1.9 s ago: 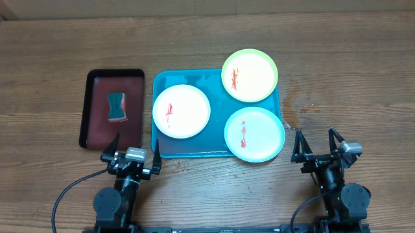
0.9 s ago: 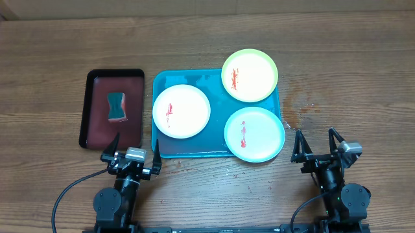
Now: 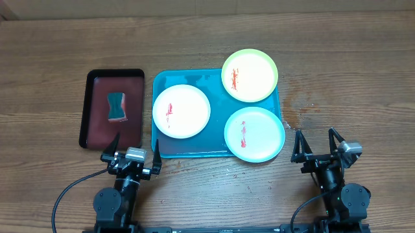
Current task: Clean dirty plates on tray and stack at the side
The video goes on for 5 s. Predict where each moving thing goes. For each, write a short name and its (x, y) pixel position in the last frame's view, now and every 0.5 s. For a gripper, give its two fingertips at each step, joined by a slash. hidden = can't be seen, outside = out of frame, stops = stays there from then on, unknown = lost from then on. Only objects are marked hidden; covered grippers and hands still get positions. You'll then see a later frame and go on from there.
robot's left gripper: (121, 134)/(156, 140) (121, 134)/(156, 140) (120, 134)/(156, 140) (114, 134)/(152, 140) (104, 120)/(147, 131) (115, 81)/(153, 92) (132, 94)/(163, 100) (111, 86)/(147, 83) (90, 81)/(127, 75) (102, 92)/(122, 89) (110, 105)/(119, 104)
robot's right gripper: (298, 132)/(330, 130) (298, 132)/(330, 130) (300, 131)/(331, 130) (293, 135)/(324, 130) (304, 119)/(339, 115) (296, 78)/(328, 83) (247, 79)/(269, 86) (214, 101)/(228, 103) (209, 107)/(219, 107) (209, 113)/(211, 113) (210, 112)/(210, 112)

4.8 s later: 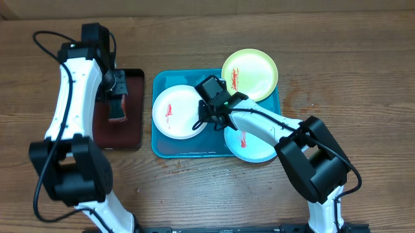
green and pink sponge: (117, 107) (117, 107) (117, 105) (119, 102) (145, 86) (163, 109) (182, 115) (169, 115) (171, 101) (184, 109) (174, 115)
robot's left gripper: (110, 98)/(117, 97) (109, 107)/(119, 106) (117, 110)/(121, 110) (121, 103)/(121, 103) (149, 90)/(149, 90) (164, 111)/(164, 111) (184, 121)/(185, 121) (167, 120)/(167, 120) (169, 102)/(170, 102) (187, 109)/(187, 109) (162, 122)/(162, 122)

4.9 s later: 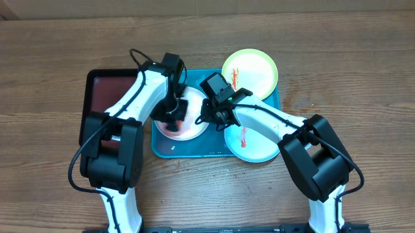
white plate: (182, 113) (181, 113) (181, 115) (181, 115) (181, 115) (181, 115) (182, 115) (186, 111) (187, 99) (188, 87) (189, 94)
green and pink sponge: (174, 118) (172, 100) (188, 127) (182, 125) (184, 122) (177, 94) (148, 82) (121, 68) stops
robot's left gripper: (171, 124)/(171, 124) (173, 102)/(173, 102) (187, 129)/(187, 129) (164, 101)/(164, 101) (184, 123)/(184, 123) (169, 98)/(169, 98) (142, 71)/(142, 71) (121, 67)/(122, 67) stops
robot's right gripper: (211, 116)/(211, 116) (210, 117)/(210, 117) (210, 117)/(210, 117) (210, 117)/(210, 117) (210, 117)/(210, 117) (210, 117)/(211, 117) (211, 118)/(211, 118) (216, 107)/(216, 107) (217, 95)/(217, 95) (213, 92)/(213, 92) (214, 97)/(214, 97)

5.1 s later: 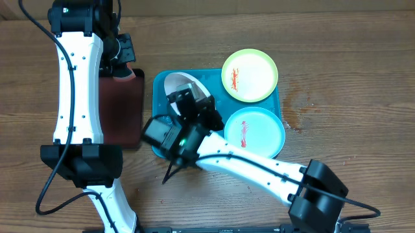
white plate: (189, 96) (230, 91) (271, 86) (305, 84) (311, 98) (313, 100) stops
light blue plate: (254, 135) (254, 135) (254, 135) (254, 135) (254, 135) (254, 135) (254, 135) (252, 140) (225, 130) (198, 118) (200, 117)
green and pink sponge: (124, 68) (124, 68) (125, 68) (125, 67) (125, 67) (128, 67) (129, 67) (129, 67) (130, 67) (131, 67) (135, 66)
robot's left gripper: (123, 66)/(123, 66) (123, 67)/(123, 67) (124, 66)/(124, 66) (124, 65)/(125, 65) (125, 65)/(125, 65) (127, 65)/(127, 65) (128, 65)/(128, 65) (128, 65)/(128, 65) (128, 65)/(128, 65) (129, 65)/(130, 65) (137, 64)/(138, 64)
robot's right gripper: (216, 100)/(216, 100) (235, 88)/(235, 88) (292, 74)/(292, 74) (334, 105)/(334, 105) (335, 111)/(339, 115) (297, 126)/(302, 129) (283, 141)/(289, 144) (281, 149)/(281, 149) (249, 134)/(249, 134) (228, 124)/(228, 124) (227, 123)/(229, 124)

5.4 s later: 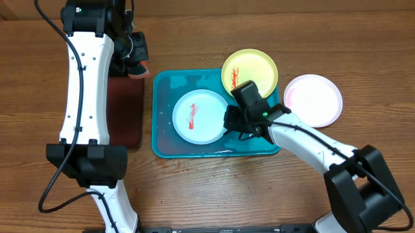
green and pink sponge: (138, 65) (148, 65) (168, 79) (185, 100) (192, 111) (201, 121) (199, 125) (189, 116) (192, 109) (193, 105) (188, 116)
robot's left gripper: (138, 64)/(138, 64) (147, 63)/(148, 63) (170, 80)/(170, 80) (188, 103)/(188, 103) (190, 109)/(190, 109) (200, 127)/(200, 127) (196, 129)/(196, 129) (187, 116)/(187, 116) (182, 101)/(183, 101) (200, 107)/(200, 107) (181, 114)/(181, 114)

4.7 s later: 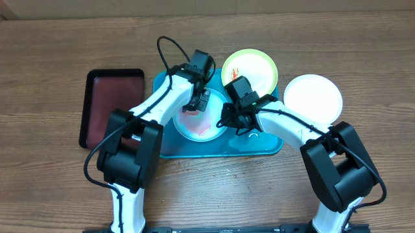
light blue plate: (200, 115) (200, 122) (199, 121) (198, 121) (198, 121) (198, 121) (198, 121) (198, 121) (198, 119) (197, 121) (196, 122)
green and pink sponge: (193, 104) (184, 124) (199, 113) (187, 90) (190, 118) (199, 122) (208, 127) (189, 123) (196, 111) (190, 114) (185, 116)
robot's left gripper: (190, 103)/(190, 103) (187, 128)/(187, 128) (202, 107)/(202, 107) (187, 91)/(188, 91) (191, 118)/(191, 118) (203, 119)/(203, 119) (210, 129)/(210, 129) (182, 120)/(182, 120) (200, 113)/(200, 113) (192, 120)/(192, 120) (194, 119)/(194, 119)

